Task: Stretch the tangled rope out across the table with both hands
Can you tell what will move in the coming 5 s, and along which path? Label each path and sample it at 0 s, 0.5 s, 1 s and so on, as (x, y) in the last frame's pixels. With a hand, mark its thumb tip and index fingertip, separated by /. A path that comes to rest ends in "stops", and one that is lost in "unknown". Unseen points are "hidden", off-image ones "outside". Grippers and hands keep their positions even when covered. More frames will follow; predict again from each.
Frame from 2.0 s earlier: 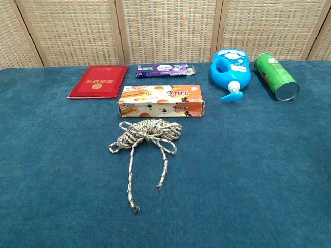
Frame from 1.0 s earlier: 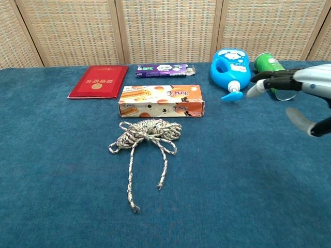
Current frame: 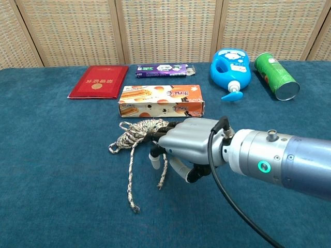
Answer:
right robot hand: (172, 160)/(157, 168) (168, 172)/(156, 180) (168, 175)/(161, 183) (192, 161)/(187, 172) (203, 156)/(196, 155) (200, 160)/(192, 150) (197, 164)/(193, 154) (199, 165)/(196, 157) (199, 162)/(198, 159) (197, 156)/(195, 154) (197, 153)/(195, 151)

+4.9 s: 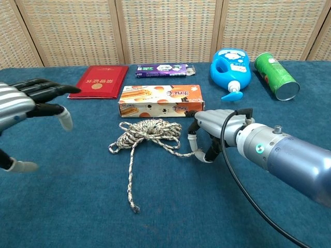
bundled speckled rope: (149, 141) (149, 141) (149, 141) (149, 141) (149, 141) (149, 141) (149, 140) (148, 136) (145, 135) stops
left robot hand: (37, 166)/(69, 129) (100, 180)/(113, 166) (117, 190)/(128, 179) (128, 199)/(138, 191) (132, 200)/(137, 195) (134, 199)/(136, 196) (132, 196)/(134, 192) (78, 163)/(80, 159) (33, 143)/(34, 138) (0, 128)/(0, 123) (0, 129)/(0, 124)
right robot hand: (197, 153)/(195, 151) (197, 155)/(195, 153) (196, 157)/(194, 155) (195, 158)/(193, 156) (195, 159)/(193, 157) (194, 160)/(193, 158) (194, 161)/(192, 159) (203, 148)/(201, 146) (224, 136)/(222, 133) (249, 122)/(247, 120) (257, 120)/(255, 118)

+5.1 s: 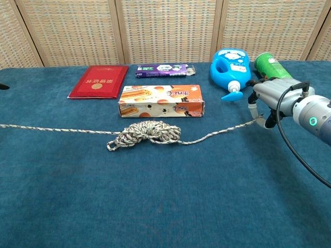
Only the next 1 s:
right robot hand: (258, 120)/(256, 118) (269, 114)/(250, 58) (329, 123)/(318, 45)

